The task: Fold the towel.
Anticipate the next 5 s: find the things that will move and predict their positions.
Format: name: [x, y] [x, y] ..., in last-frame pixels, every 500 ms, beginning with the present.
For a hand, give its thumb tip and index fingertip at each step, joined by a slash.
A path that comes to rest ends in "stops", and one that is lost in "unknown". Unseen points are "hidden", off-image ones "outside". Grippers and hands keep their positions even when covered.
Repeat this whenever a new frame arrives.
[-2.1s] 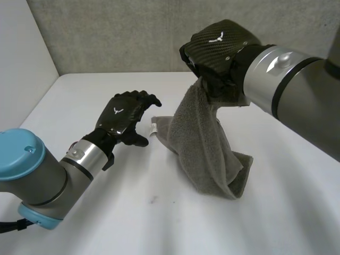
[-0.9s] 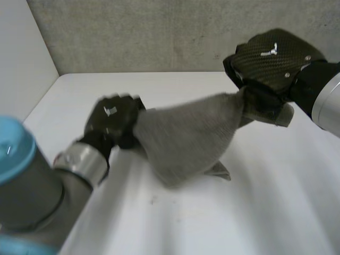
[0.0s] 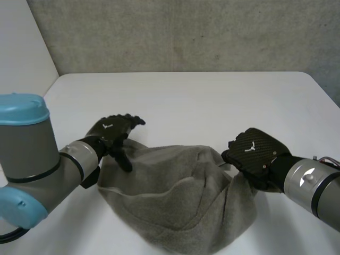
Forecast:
gray towel: [181, 194] [182, 194] [183, 190] [178, 156] [171, 102] [164, 48] [177, 130] [186, 158] [189, 162] [189, 162] [212, 150]
left robot hand: [129, 169]/[144, 123] [112, 198]/[130, 163] [107, 194]/[121, 176] outside outside outside [113, 122]/[120, 111] [121, 165]/[128, 154] [123, 165]/[131, 153] [124, 165]/[132, 152] [120, 134]/[126, 123]
right robot hand: [248, 180]/[229, 162] [255, 187]/[238, 167] [260, 167]/[244, 149] [260, 135]/[245, 116] [258, 100]/[245, 80] [255, 64]/[245, 44] [244, 161]/[231, 149] [253, 183]/[229, 160] [238, 152]/[205, 120] [205, 135]/[195, 129] [266, 101]/[253, 90]

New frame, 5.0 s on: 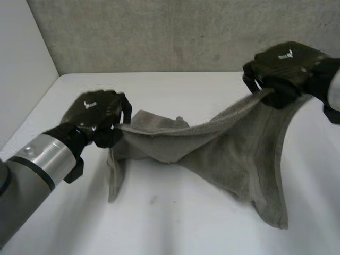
gray towel: [212, 150] [196, 86] [180, 84] [173, 137] [177, 135] [188, 130] [207, 124] [215, 130] [205, 151] [195, 138] [182, 75]
left robot hand: [120, 134]/[126, 123] outside outside [122, 175]/[139, 154] [123, 170]/[137, 144] [107, 159]/[117, 137] [85, 147]/[92, 132] [75, 139]/[81, 128] [82, 138]/[89, 126] [84, 115]/[92, 103] [80, 58]/[86, 45]
right robot hand: [266, 101]/[253, 90] outside outside [258, 157]/[241, 142] [270, 142]/[259, 129] [276, 121]/[267, 108] [288, 105]/[280, 93] [293, 107]/[285, 96] [288, 139]/[278, 127] [284, 132]/[271, 120] [279, 68]/[267, 54]

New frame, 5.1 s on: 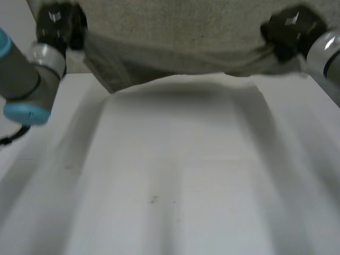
gray towel: [179, 62] [181, 140] [188, 150] [191, 143] [190, 143] [190, 143] [190, 143] [199, 145] [221, 148] [213, 148] [185, 148]
left robot hand: [79, 47]/[85, 34] [78, 160]/[86, 149] [84, 137]/[93, 124] [100, 119]/[107, 105] [102, 119]/[108, 100] [104, 130]/[114, 91] [102, 139]/[111, 95] [103, 146]/[109, 99] [103, 146]/[109, 99] [103, 145]/[109, 97] [104, 142]/[109, 93]
right robot hand: [278, 55]/[267, 40] [280, 158]/[263, 145] [283, 145]/[265, 134] [262, 125]/[247, 112] [263, 120]/[245, 101] [274, 132]/[256, 102] [283, 155]/[271, 126] [281, 169]/[271, 145] outside outside [135, 172]/[119, 157]

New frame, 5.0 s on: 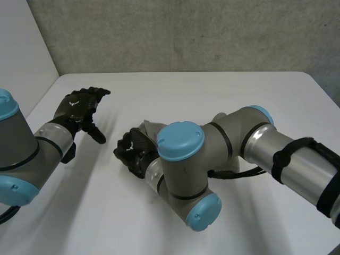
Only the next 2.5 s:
left robot hand: [104, 142]/[109, 93] [120, 150]/[129, 101] [139, 174]/[151, 128] [143, 182]/[156, 137] [151, 165]/[161, 117] [159, 148]/[165, 96]
right robot hand: [135, 172]/[119, 157] [198, 163]/[179, 139] [241, 175]/[227, 152] [241, 170]/[227, 143] [234, 160]/[221, 123] [228, 150]/[215, 102]

